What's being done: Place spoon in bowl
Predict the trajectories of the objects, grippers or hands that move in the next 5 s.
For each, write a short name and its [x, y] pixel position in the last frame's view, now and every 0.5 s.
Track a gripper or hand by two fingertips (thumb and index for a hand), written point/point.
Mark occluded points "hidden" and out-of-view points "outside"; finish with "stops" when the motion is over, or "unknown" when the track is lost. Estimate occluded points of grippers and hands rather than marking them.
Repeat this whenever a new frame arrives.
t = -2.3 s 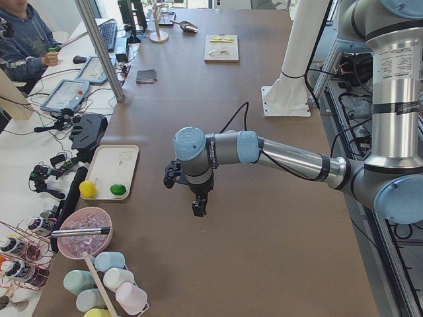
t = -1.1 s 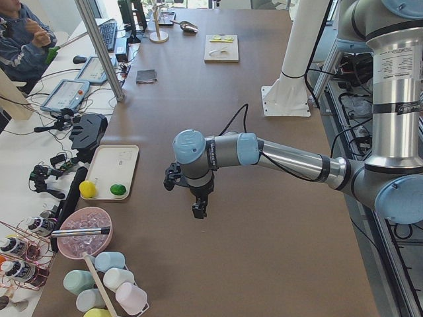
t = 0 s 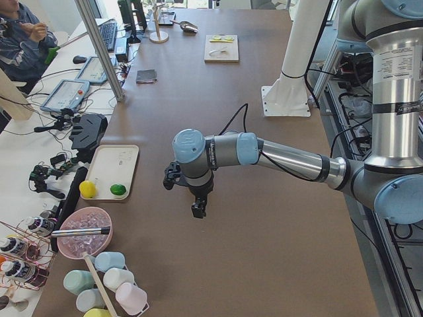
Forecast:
light green bowl: hidden hidden hidden [192, 168] [192, 168] [192, 168] [191, 165] [190, 160] [189, 154] [191, 130] [193, 103]
human hand on the left: [44, 25]/[47, 28] [46, 28]/[50, 31] [49, 32]/[54, 34] [51, 31]/[56, 33] [52, 31]/[58, 35] [54, 34]/[59, 37] [55, 40]/[60, 43] [56, 47]/[61, 50] [57, 54]/[63, 58] [44, 33]/[49, 36] [29, 8]/[34, 11]
human hand on the right: [28, 24]/[21, 25] [30, 25]/[24, 25] [33, 25]/[28, 26] [40, 27]/[36, 29] [45, 27]/[41, 29] [47, 26]/[43, 28] outside outside outside outside outside
robot's left gripper: [203, 214]/[210, 191] [200, 212]/[207, 189] [196, 199]/[203, 177] [183, 193]/[192, 172] [178, 187]/[187, 170] [180, 181]/[187, 165] [180, 180]/[187, 166] [183, 176]/[186, 171] [185, 167]/[185, 166] [187, 133]/[187, 133] [195, 112]/[195, 111]
robot's right gripper: [217, 5]/outside [217, 6]/[214, 1] [216, 6]/[212, 2] [216, 7]/[212, 4] [214, 12]/[210, 10] [214, 19]/[210, 16] [214, 21]/[210, 19] [214, 22]/[209, 19] [213, 22]/[208, 20] [210, 25]/[207, 22] [209, 34]/[206, 29]

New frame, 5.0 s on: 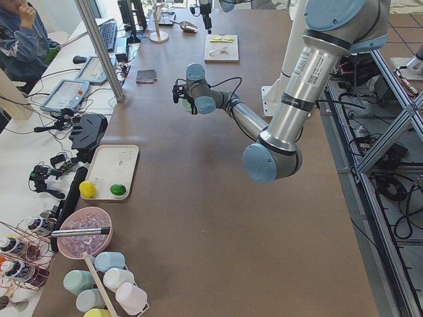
light green bowl: [193, 104] [199, 100] [205, 96] [210, 93] [211, 95] stops
white spoon: [217, 52] hidden hidden hidden hidden hidden hidden hidden [209, 86] [209, 88] [208, 92]
human hand on the left: [28, 7]/[34, 9] [37, 22]/[42, 25] [47, 38]/[51, 41] [55, 51]/[58, 55] [55, 51]/[58, 55] [56, 51]/[58, 55] [56, 52]/[59, 55] [57, 52]/[59, 55] [57, 52]/[59, 55] [51, 42]/[54, 45] [38, 22]/[43, 24]
robot's left gripper: [194, 113]/[194, 113] [203, 106]/[203, 105] [208, 102]/[208, 101] [210, 101]/[210, 101] [211, 101]/[211, 101] [211, 102]/[211, 99] [209, 106]/[210, 94] [203, 125]/[206, 113] [199, 146]/[204, 132] [197, 153]/[203, 139] [197, 154]/[203, 140]
robot's right gripper: [209, 33]/[206, 28] [212, 43]/[208, 39] [212, 48]/[208, 44] [213, 50]/[210, 47] [214, 52]/[211, 48] [214, 51]/[213, 51] [210, 52]/[210, 51] [203, 64]/[203, 63] [200, 77]/[201, 76] [202, 84]/[203, 83] [199, 85]/[202, 83]

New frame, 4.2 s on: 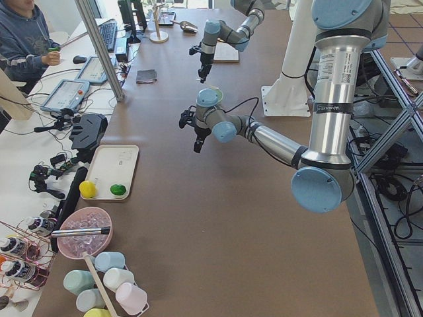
white spoon: [209, 86] [209, 90] [208, 94] stops
human hand on the left: [57, 52]/[59, 55] [45, 32]/[48, 34] [32, 12]/[37, 13] [26, 2]/[31, 2] [27, 3]/[30, 2] [28, 5]/[30, 2] [26, 7]/[27, 2] [20, 10]/[17, 3] stops
human hand on the right: outside outside outside [19, 5]/[17, 1] [20, 6]/[19, 1] [22, 6]/[21, 1] [21, 8]/[20, 3] [16, 12]/[14, 8] stops
robot's left gripper: [198, 152]/[204, 138] [197, 154]/[203, 140] [197, 155]/[203, 141] [188, 159]/[195, 144] [171, 184]/[181, 166] [177, 209]/[188, 188] [183, 219]/[192, 198] [188, 226]/[195, 204] [192, 232]/[198, 209] stops
robot's right gripper: [201, 82]/[202, 81] [201, 85]/[202, 84] [199, 83]/[204, 80] [197, 62]/[202, 56] [198, 34]/[199, 28] [204, 15]/[203, 9] [208, 10]/[207, 5] [209, 10]/[208, 5] stops

